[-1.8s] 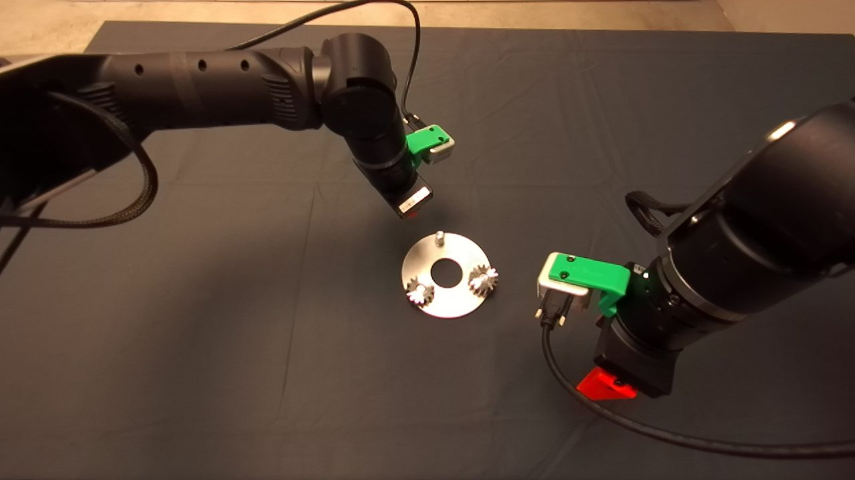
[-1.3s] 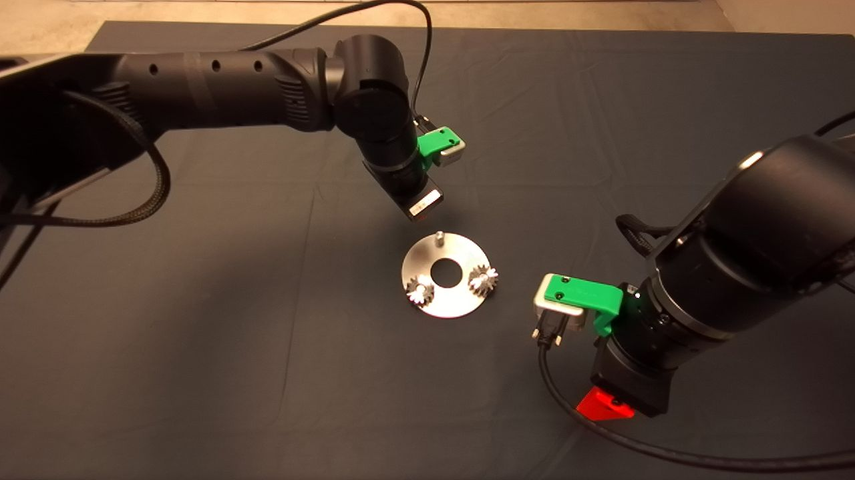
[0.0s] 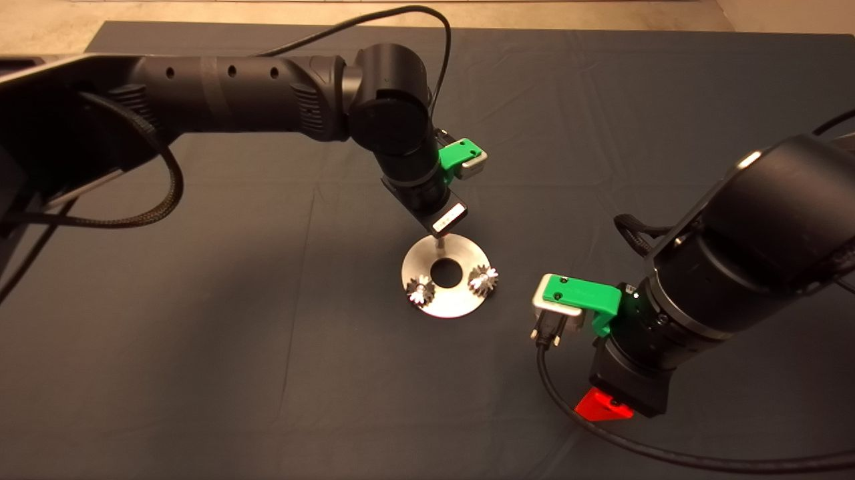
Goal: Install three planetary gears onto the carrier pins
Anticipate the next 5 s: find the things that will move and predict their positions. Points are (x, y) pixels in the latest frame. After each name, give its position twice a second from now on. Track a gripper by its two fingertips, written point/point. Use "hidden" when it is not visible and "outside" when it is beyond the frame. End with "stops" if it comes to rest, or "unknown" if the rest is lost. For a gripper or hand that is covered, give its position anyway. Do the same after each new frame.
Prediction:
robot's left gripper: (432, 219)/(441, 227) (441, 218)/(451, 226) (444, 222)/(453, 230) (447, 234)/(456, 242) (443, 230)/(452, 238) (434, 227)/(442, 234) (430, 235)/(439, 243) (433, 234)/(441, 242) stops

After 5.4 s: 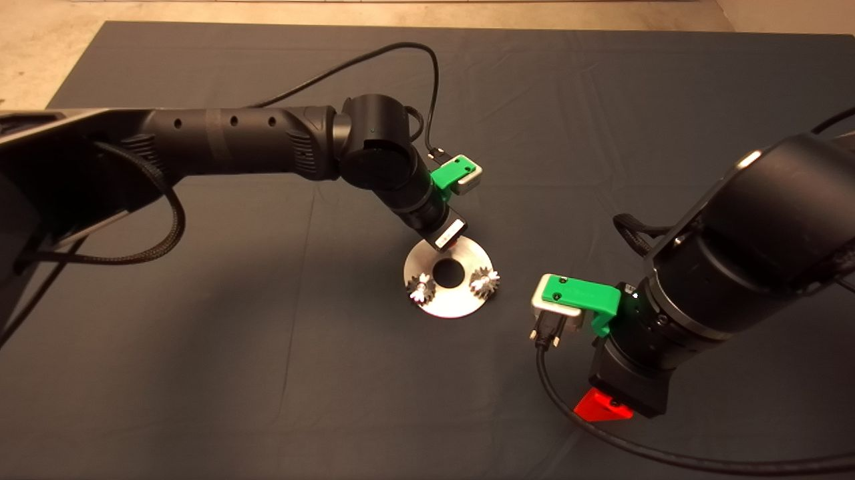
robot's left gripper: (439, 232)/(448, 239) (449, 235)/(457, 242) (447, 234)/(456, 242) (436, 229)/(444, 236) (437, 229)/(446, 236) (439, 230)/(447, 237) (442, 235)/(451, 242) (456, 241)/(464, 249) (454, 239)/(462, 247) stops

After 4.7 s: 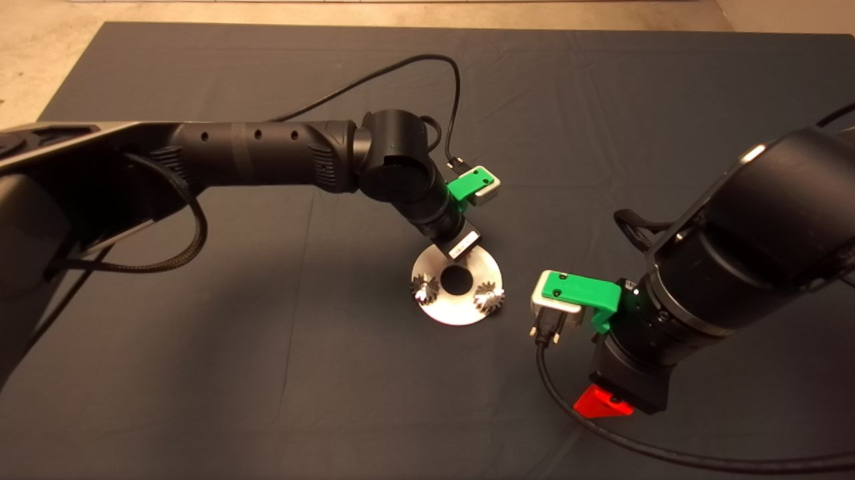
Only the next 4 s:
robot's left gripper: (449, 237)/(460, 248) (447, 236)/(460, 249) (432, 234)/(448, 250) (405, 230)/(420, 246) (375, 222)/(390, 239) (383, 242)/(400, 260) (390, 277)/(410, 297) (360, 323)/(382, 345) (347, 351)/(371, 374)
robot's right gripper: (583, 408)/(599, 348) (583, 408)/(599, 348) (583, 409)/(599, 349) (583, 408)/(599, 349) (580, 402)/(597, 344) (573, 389)/(593, 335) (572, 386)/(593, 333) (535, 421)/(561, 365) outside/(490, 415)

